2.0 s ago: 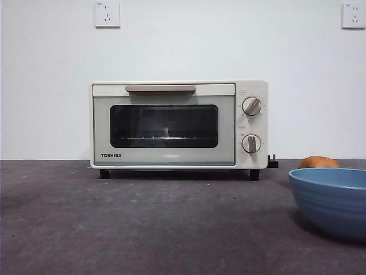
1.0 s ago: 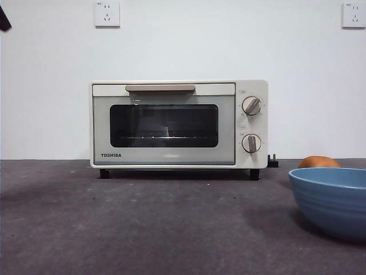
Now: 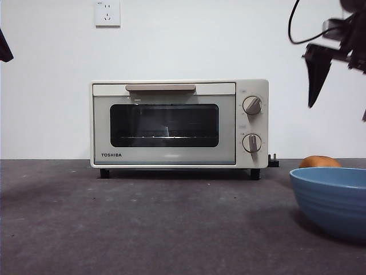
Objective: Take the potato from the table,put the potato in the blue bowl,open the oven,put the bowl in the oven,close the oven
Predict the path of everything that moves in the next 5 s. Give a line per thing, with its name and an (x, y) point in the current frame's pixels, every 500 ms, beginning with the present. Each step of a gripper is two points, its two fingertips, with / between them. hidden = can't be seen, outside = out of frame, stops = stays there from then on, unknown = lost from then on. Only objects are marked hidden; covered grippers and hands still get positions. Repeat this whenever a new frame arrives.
orange-brown potato: (320, 170) (320, 170) (322, 168) (334, 113) (350, 63) (362, 129) (352, 166) (348, 189) stops
left gripper: (8, 61)/(12, 58) (8, 62)/(12, 59) (7, 63)/(11, 60) (5, 64)/(9, 61) (4, 64)/(8, 61) (2, 65)/(5, 62) (1, 65)/(4, 62) (1, 65)/(4, 62) (2, 65)/(5, 62) (34, 54)/(38, 51) (115, 52)/(118, 49)
right gripper: (310, 107)/(363, 121) (297, 161)/(348, 170) (297, 176)/(340, 178) (311, 121)/(354, 119) (325, 74)/(365, 71) (340, 141)/(365, 137) (328, 181)/(365, 176) (317, 184)/(365, 182) (299, 145)/(365, 154) outside outside

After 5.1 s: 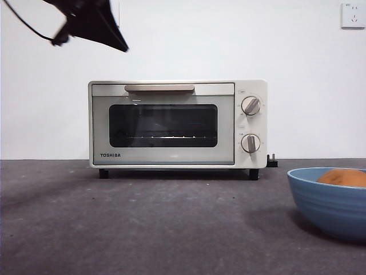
toaster oven door with glass window: (164, 124) (164, 124) (164, 124) (162, 124) (160, 127) (158, 133) (157, 161) (157, 170) stops
left gripper: (125, 52)/(128, 49) (148, 76)/(151, 74) (147, 86)/(150, 85) (151, 88)/(154, 86) (146, 97)/(149, 96) (140, 111)/(143, 110) (134, 156)/(137, 155) (133, 159)/(136, 158) outside outside outside

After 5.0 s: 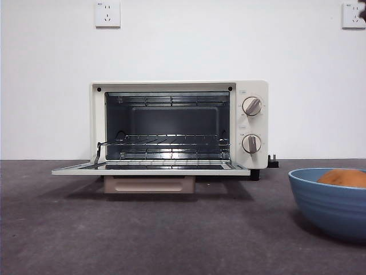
orange-brown potato: (348, 191) (348, 191) (357, 193) (306, 117) (231, 85) (194, 101) (191, 114) (186, 118) (183, 119) (180, 119) (178, 119)
blue bowl: (346, 203) (346, 203) (351, 203) (302, 123) (228, 91) (191, 108) (190, 121) (187, 123) (182, 125) (179, 126) (178, 126)
right gripper: outside (365, 169)/(365, 172) (365, 193)/(365, 195) (332, 127)/(333, 130) (263, 93)/(265, 97) (219, 108)/(221, 111) (213, 121)/(215, 123) (204, 126)/(207, 129) (198, 126)/(203, 132) (195, 125)/(207, 132) (196, 109)/(209, 115)

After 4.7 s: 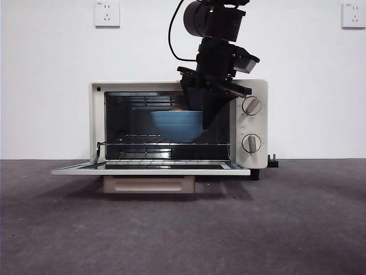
toaster oven door with glass window: (157, 170) (157, 170) (157, 170) (157, 170) (157, 170) (157, 170) (157, 169) (158, 164) (160, 142) (163, 124) (164, 124)
left gripper: outside outside outside outside (38, 76)/(42, 73) (40, 173)/(43, 170) (46, 189)/(49, 187) (62, 182)/(64, 180) (78, 145)/(80, 144) (93, 93)/(95, 92) (95, 88)/(97, 87)
right gripper: (193, 123)/(205, 130) (199, 96)/(212, 102) (205, 75)/(217, 79) outside outside outside outside outside outside outside outside

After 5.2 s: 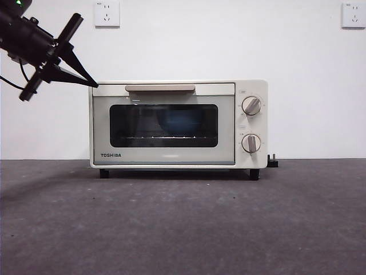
left gripper: (96, 87)/(98, 86) (70, 26)/(73, 24) outside outside outside outside outside outside outside outside outside

